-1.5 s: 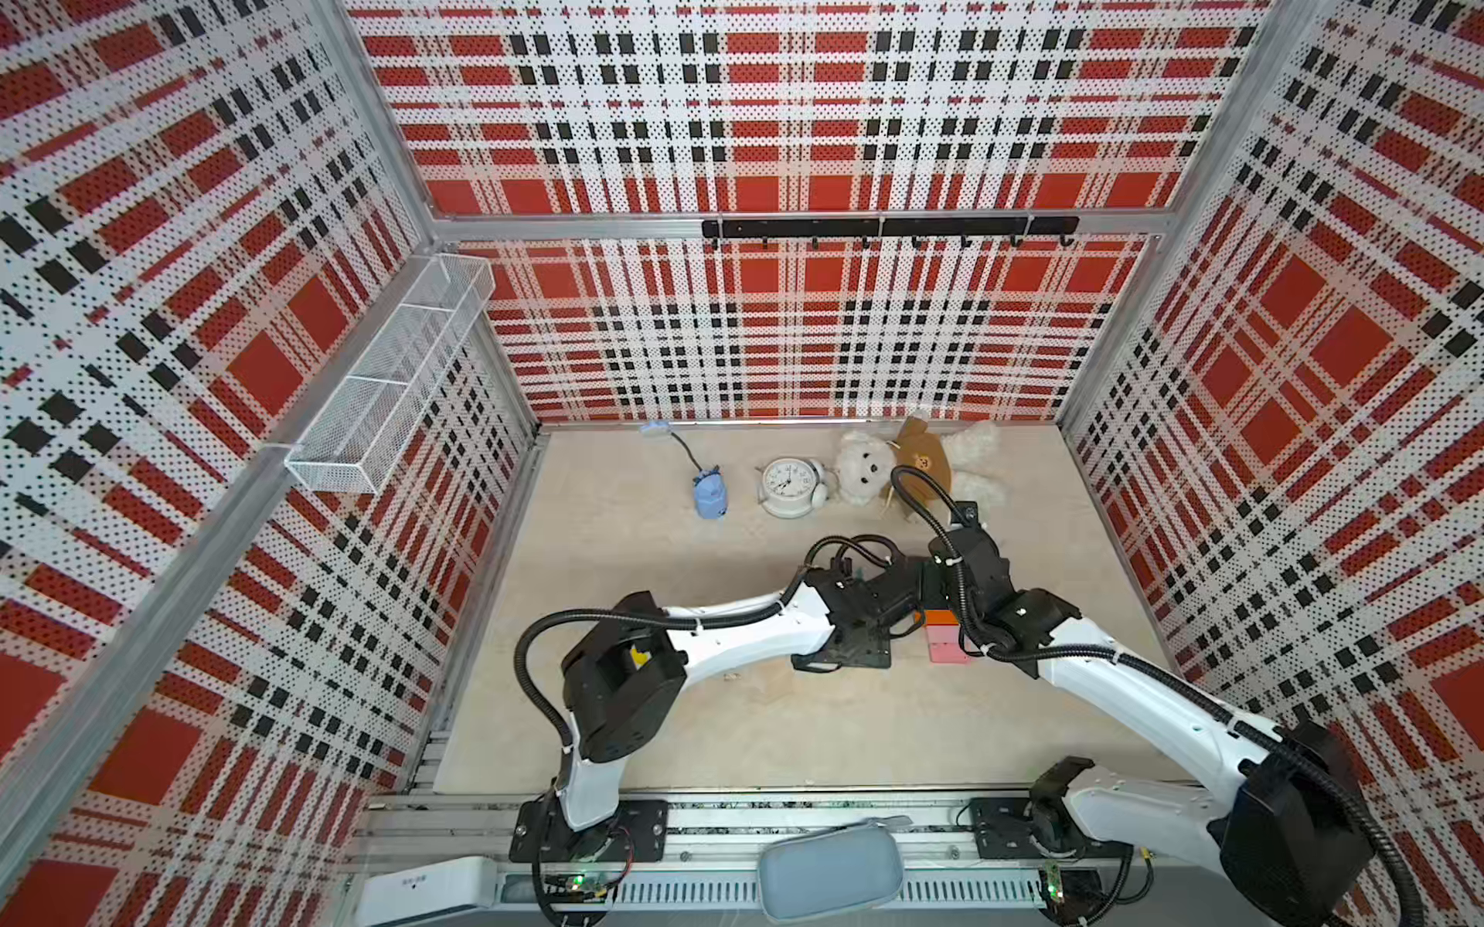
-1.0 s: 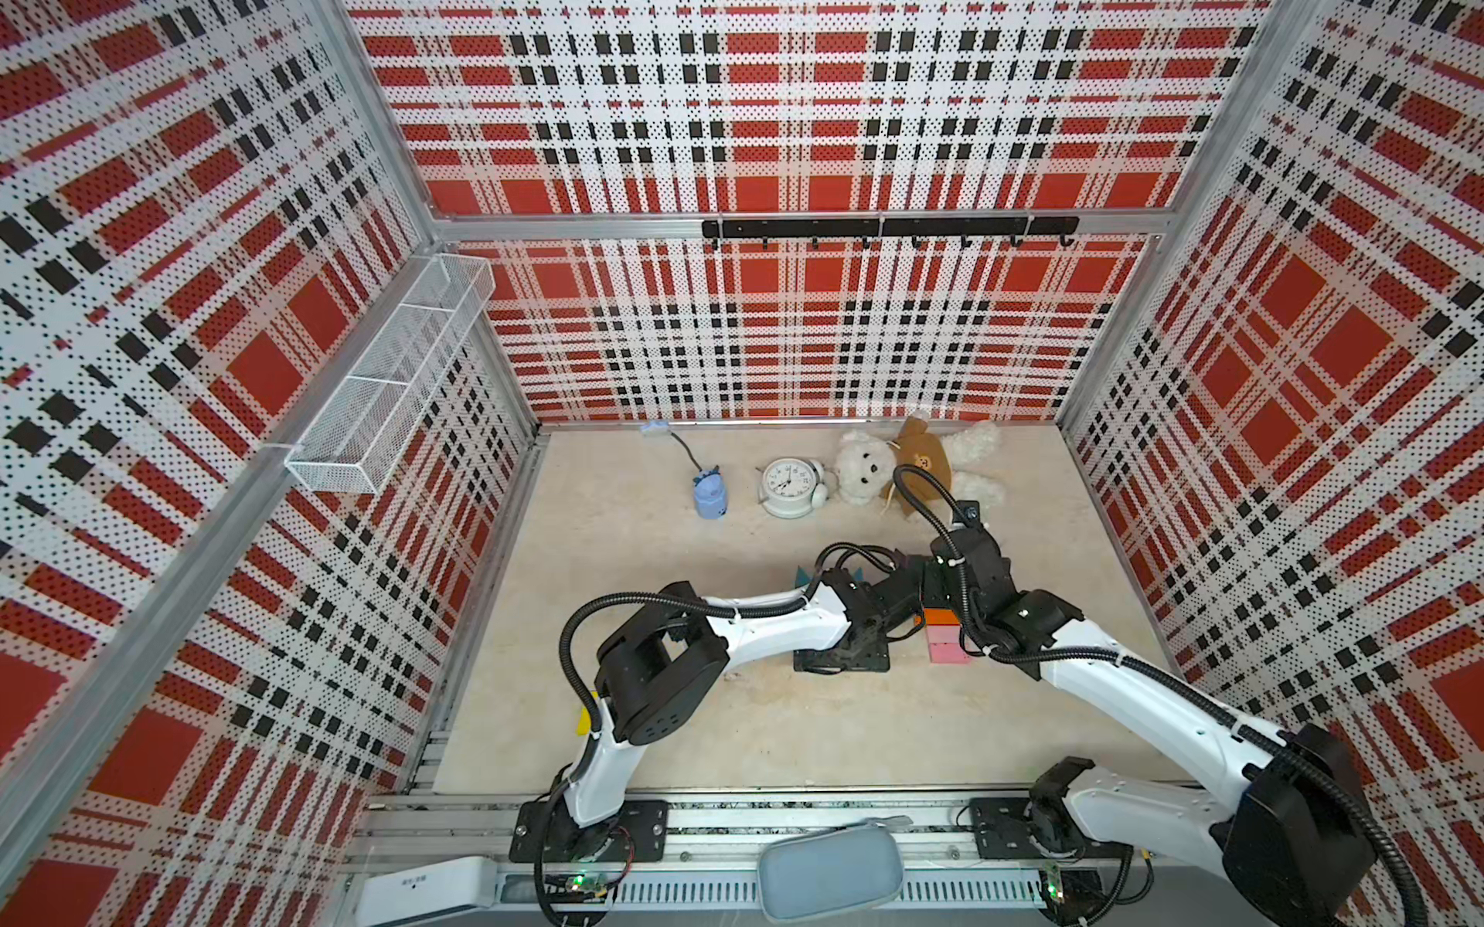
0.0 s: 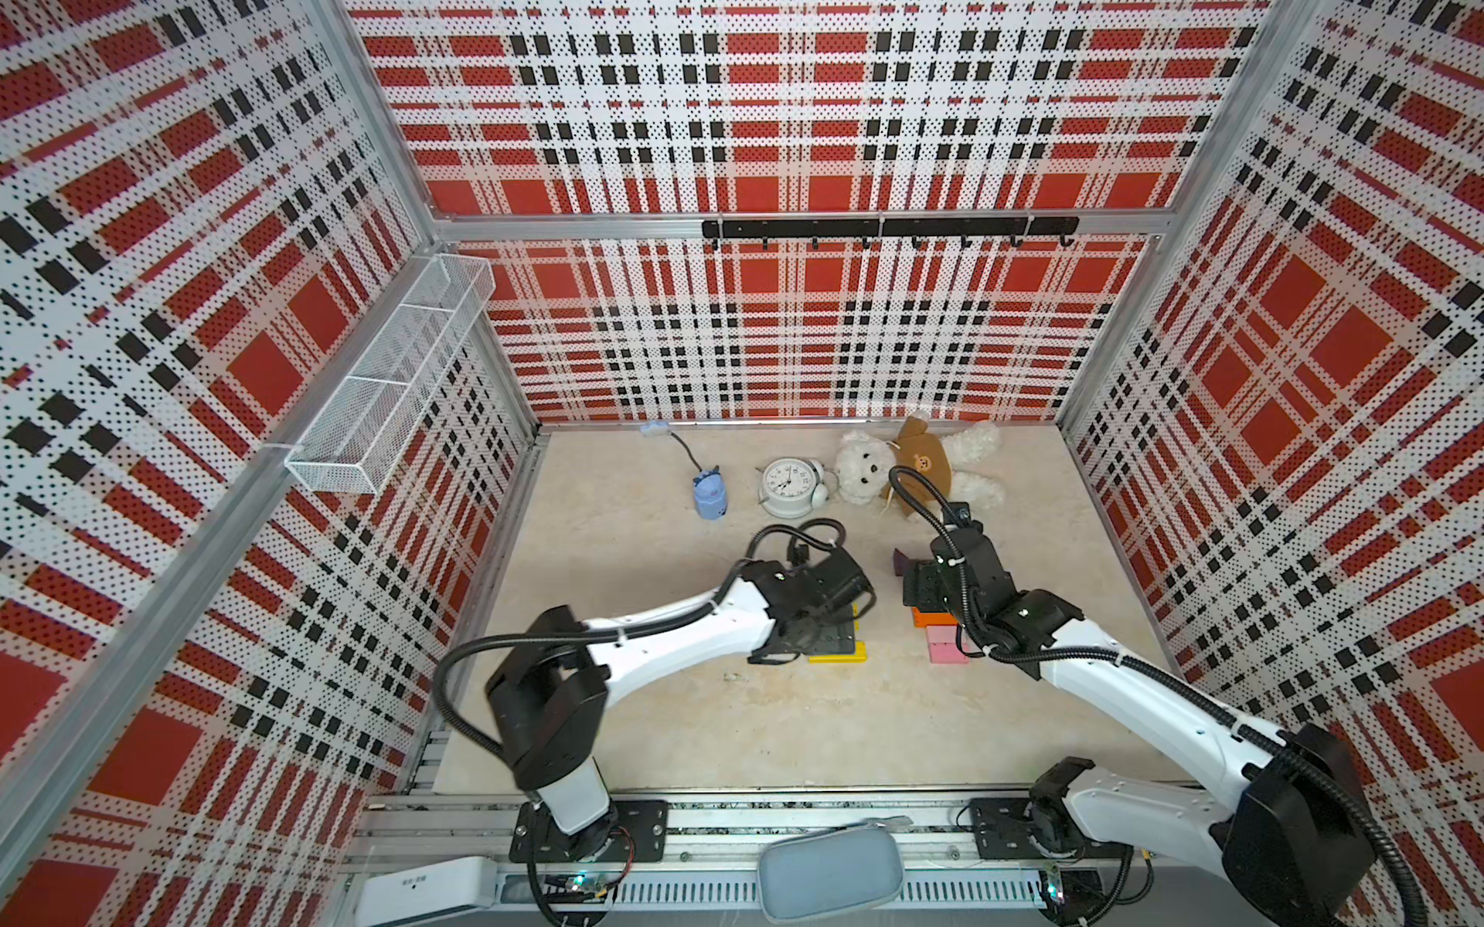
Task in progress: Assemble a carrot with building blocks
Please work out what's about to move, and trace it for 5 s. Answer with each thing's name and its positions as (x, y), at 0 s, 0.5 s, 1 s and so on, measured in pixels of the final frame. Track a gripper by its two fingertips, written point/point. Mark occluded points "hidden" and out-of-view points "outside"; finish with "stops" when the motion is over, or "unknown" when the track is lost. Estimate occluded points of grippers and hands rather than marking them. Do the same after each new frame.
robot's left gripper: (774, 635)/(838, 633) (663, 532)/(709, 500) (669, 539)/(705, 504) (678, 540)/(713, 506) (681, 542)/(716, 507) (681, 542)/(716, 508) (682, 543)/(717, 508) (683, 544)/(718, 509) (680, 544)/(714, 508) (569, 602)/(605, 549) (569, 706)/(612, 648)
robot's right gripper: (906, 568)/(955, 567) (854, 666)/(884, 654) (849, 682)/(878, 670) (840, 665)/(864, 656) (833, 659)/(861, 651) (828, 659)/(863, 649) (829, 655)/(866, 646) (829, 651)/(867, 641) (835, 652)/(873, 640) (845, 585)/(890, 571) (847, 596)/(892, 582)

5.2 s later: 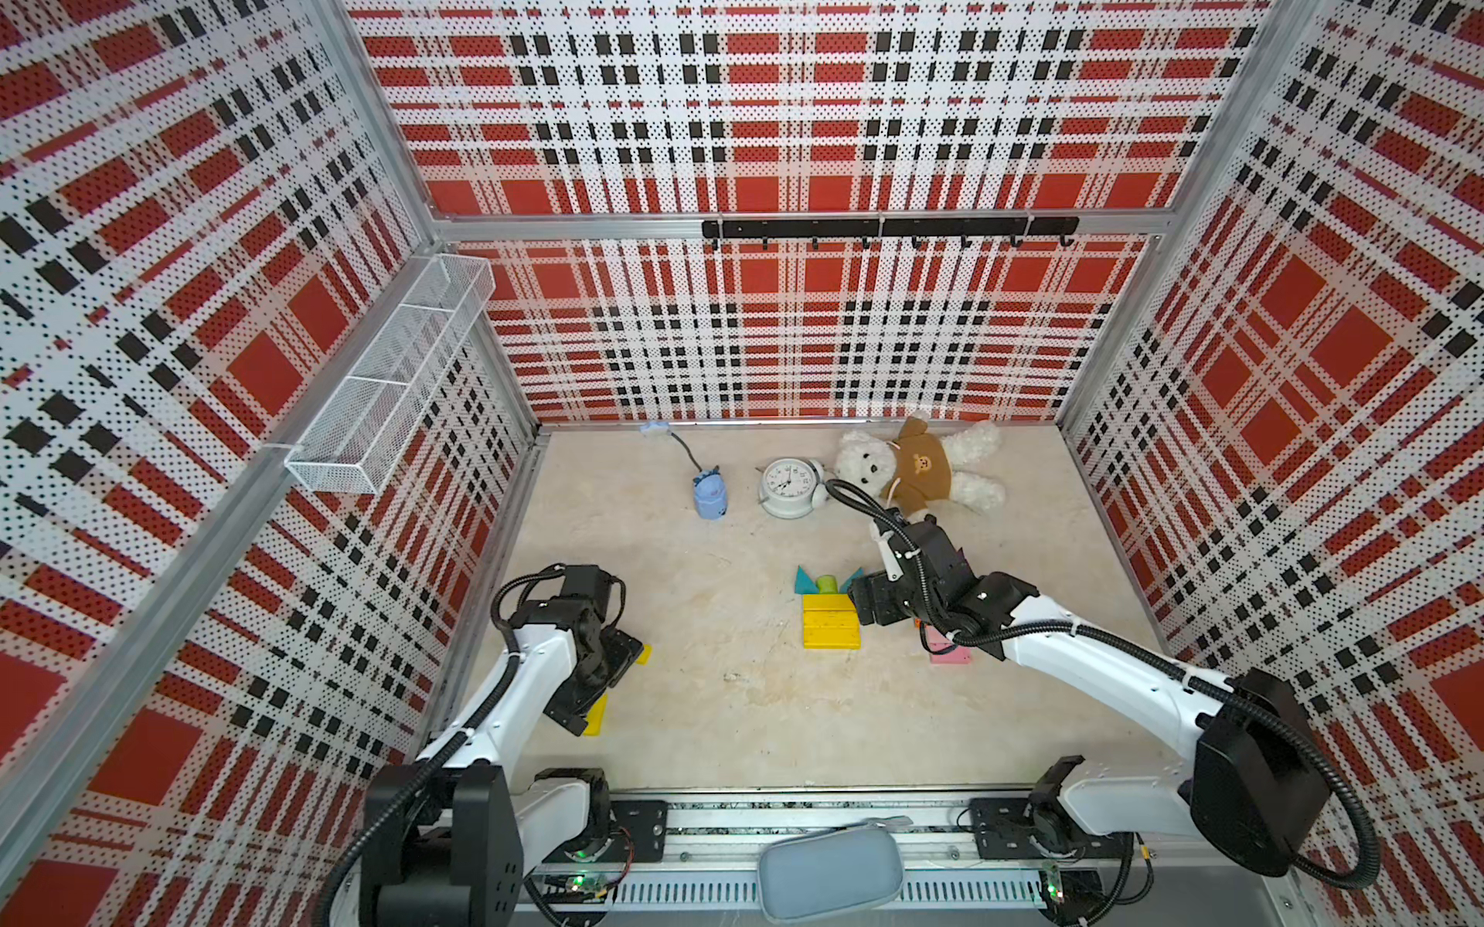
short yellow block: (631, 649) (631, 649) (631, 649) (637, 650) (654, 651) (654, 651) (661, 651) (672, 651) hidden hidden hidden
robot's left gripper: (582, 722)/(624, 665) (607, 707)/(650, 654) (602, 633)/(657, 599) (606, 644)/(664, 622) (636, 649)/(692, 627) (624, 648)/(682, 626) (641, 655)/(700, 641) (649, 659)/(705, 648) (645, 666)/(697, 645) (648, 664)/(688, 649) (662, 660)/(701, 651)

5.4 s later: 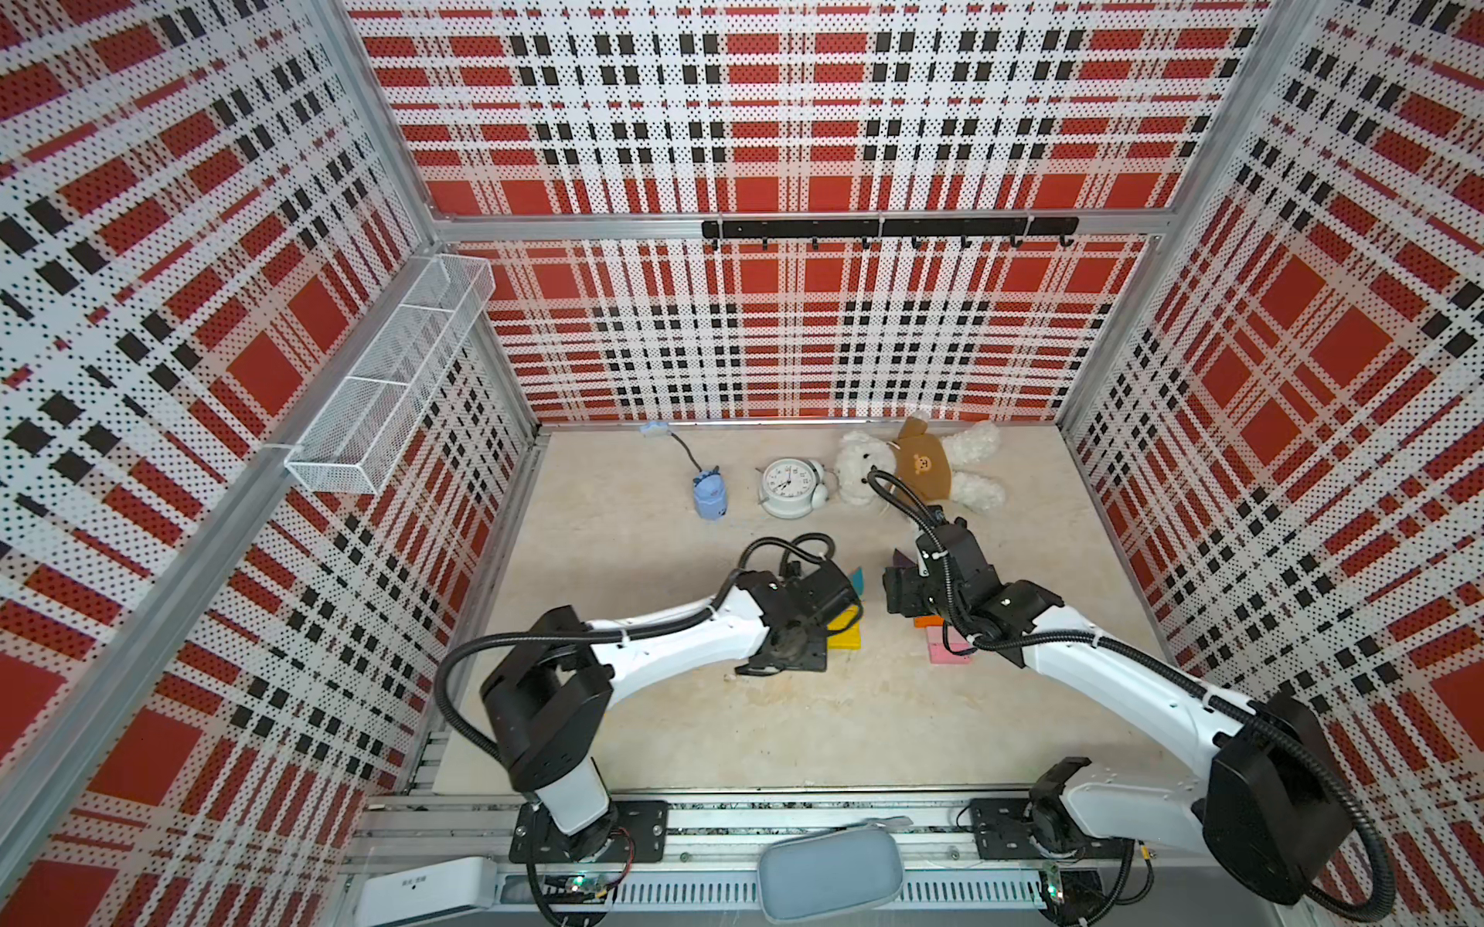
robot's left gripper: (772, 652)/(813, 652) (820, 668)/(860, 670) (817, 662)/(856, 662) (814, 664)/(853, 664) (811, 663)/(853, 663) (809, 663)/(855, 663) (811, 667)/(854, 668) (811, 665)/(851, 666) (806, 665)/(856, 666) (784, 661)/(840, 660) (605, 654)/(653, 604)

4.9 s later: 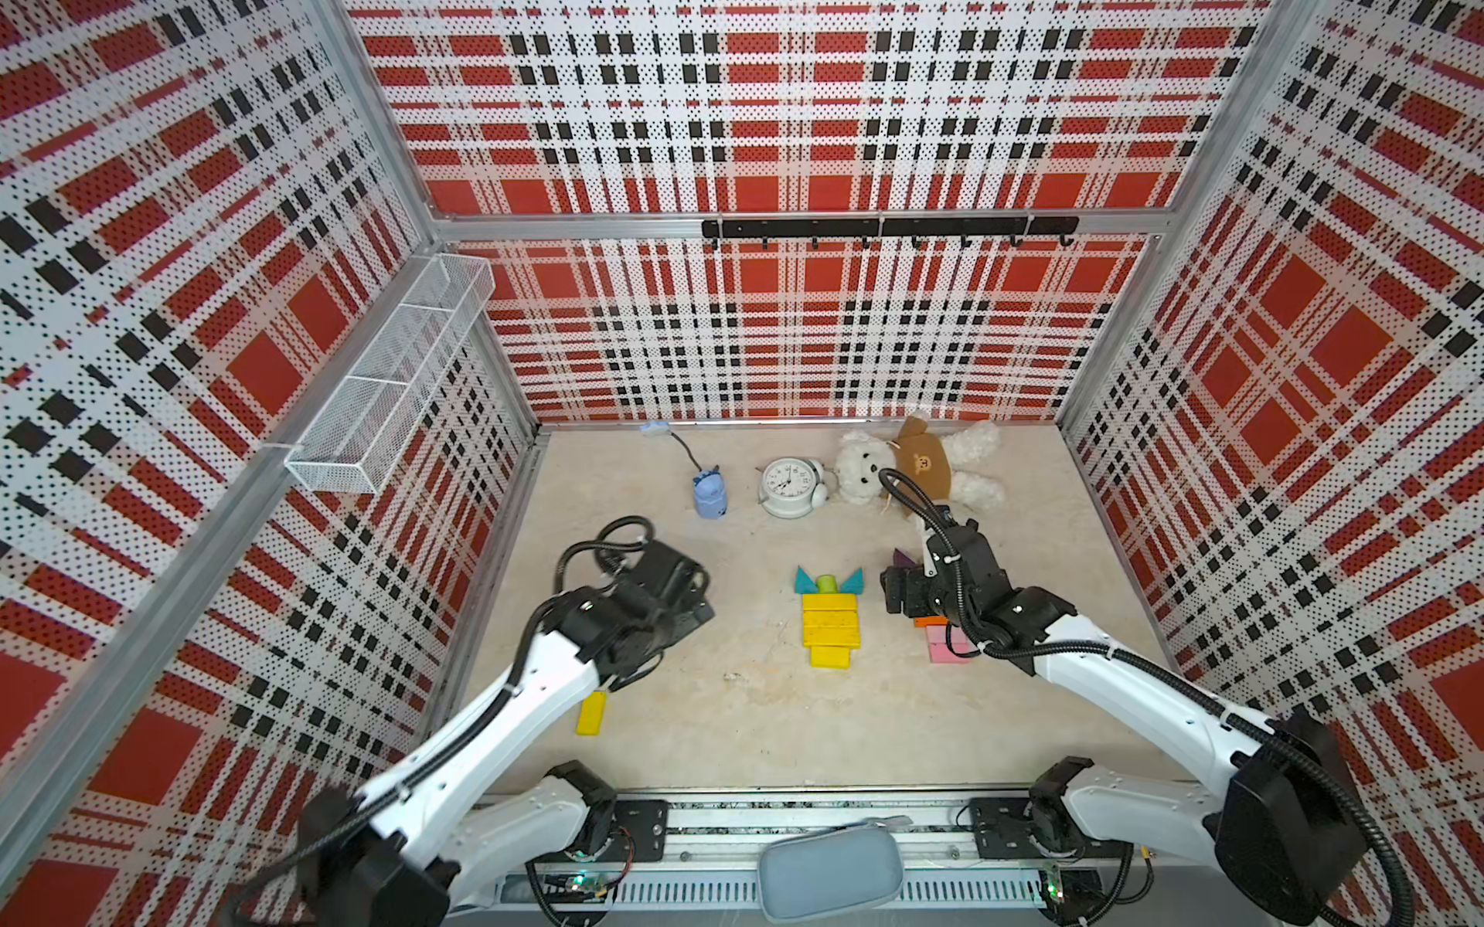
robot's left gripper: (641, 643)/(697, 604) (570, 702)/(602, 641) (578, 749)/(600, 685) (582, 739)/(599, 683) (580, 739)/(594, 694) (580, 730)/(594, 688) (634, 655)/(665, 625) (762, 646)/(803, 641) (808, 678)/(849, 681) stops
robot's right gripper: (882, 577)/(932, 574) (882, 578)/(931, 574) (882, 578)/(932, 574) (882, 578)/(932, 573) (881, 579)/(929, 574) (880, 579)/(929, 575) (883, 578)/(931, 574) (904, 572)/(955, 572) (945, 563)/(997, 574) stops

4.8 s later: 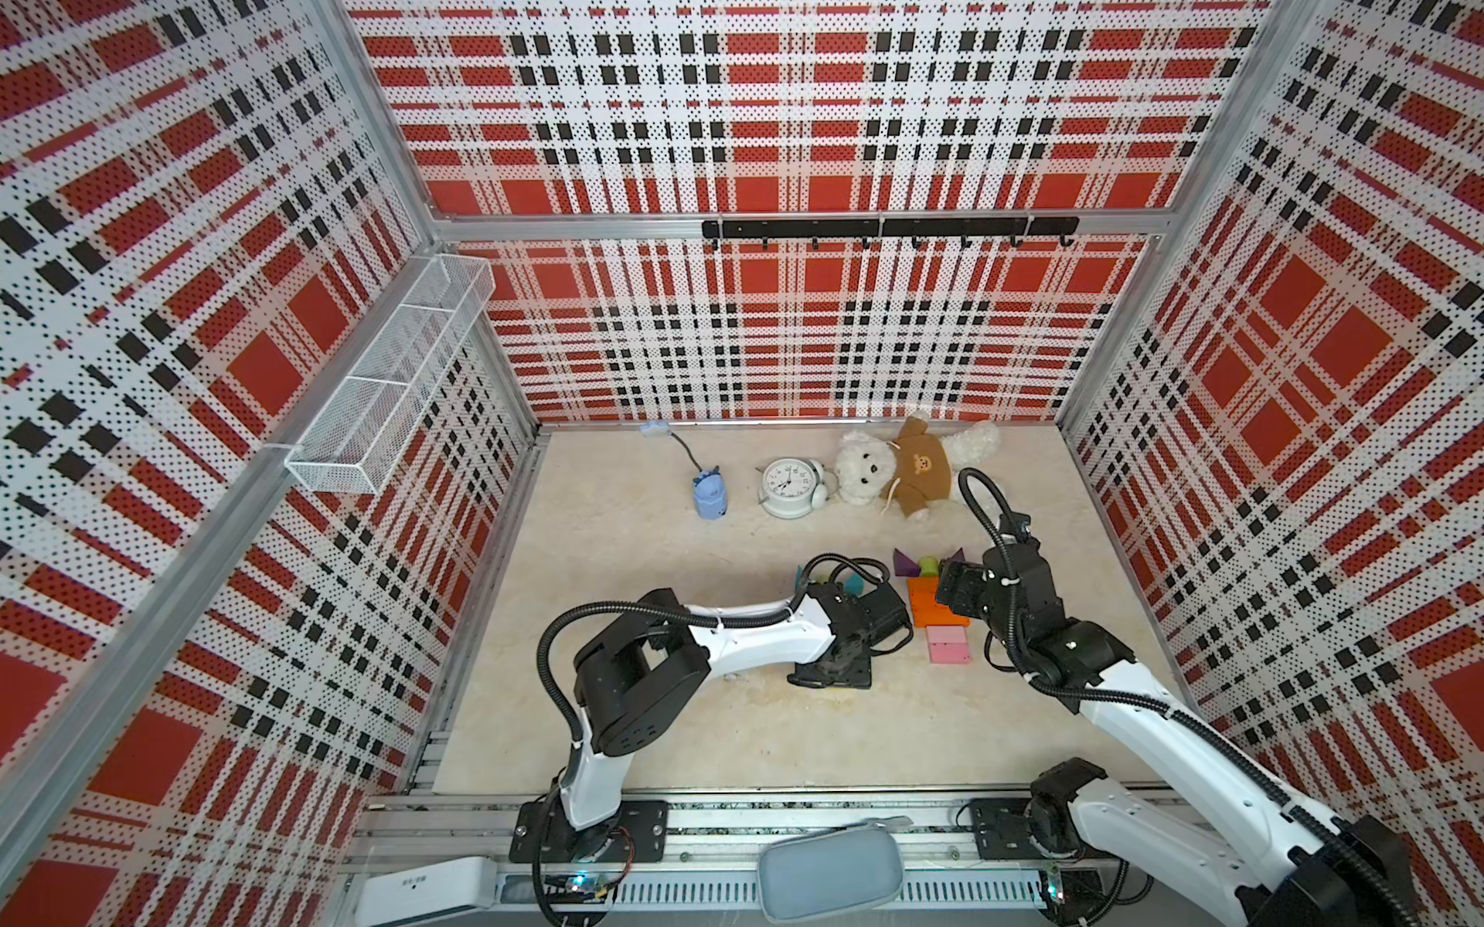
robot's left gripper: (812, 673)/(853, 674) (807, 670)/(849, 671) (807, 671)/(851, 672) (808, 672)/(853, 673) (807, 669)/(853, 669) (808, 660)/(860, 660) (795, 678)/(846, 682) (792, 681)/(843, 686) (780, 614)/(848, 624) (613, 566)/(686, 560) (562, 582)/(625, 567)
robot's right gripper: (941, 563)/(992, 573) (939, 563)/(989, 574) (936, 563)/(987, 573) (935, 563)/(986, 573) (934, 564)/(985, 573) (931, 562)/(982, 572) (929, 562)/(980, 571) (929, 562)/(980, 571) (927, 559)/(984, 568) (927, 550)/(985, 554) (955, 540)/(1014, 537)

